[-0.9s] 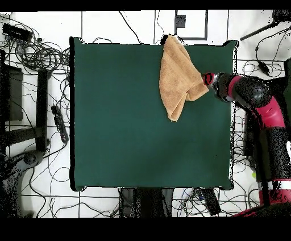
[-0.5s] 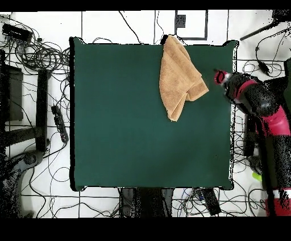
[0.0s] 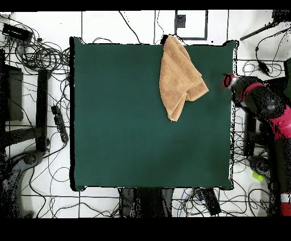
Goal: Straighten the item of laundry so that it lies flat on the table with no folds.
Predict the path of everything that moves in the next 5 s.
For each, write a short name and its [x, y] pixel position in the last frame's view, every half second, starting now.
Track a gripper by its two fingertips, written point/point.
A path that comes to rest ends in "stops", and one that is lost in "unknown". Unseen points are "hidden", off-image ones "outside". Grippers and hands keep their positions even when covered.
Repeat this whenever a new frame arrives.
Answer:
gripper: [226, 73]/[226, 73] [223, 68]/[223, 68] [215, 55]/[215, 55] [199, 48]/[199, 48] [186, 49]/[186, 49] [198, 55]/[198, 55] [206, 57]/[206, 57] [199, 57]/[199, 57] [197, 57]/[197, 57] [197, 57]/[198, 57] [194, 58]/[202, 60]

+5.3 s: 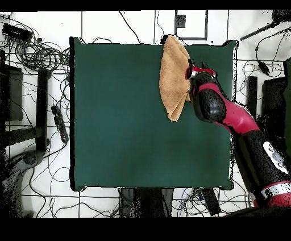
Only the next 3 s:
gripper: [191, 59]/[200, 61] [183, 57]/[192, 59] [187, 57]/[194, 60] [200, 63]/[206, 66] [212, 67]/[218, 71] [200, 65]/[208, 68] [183, 67]/[191, 69]

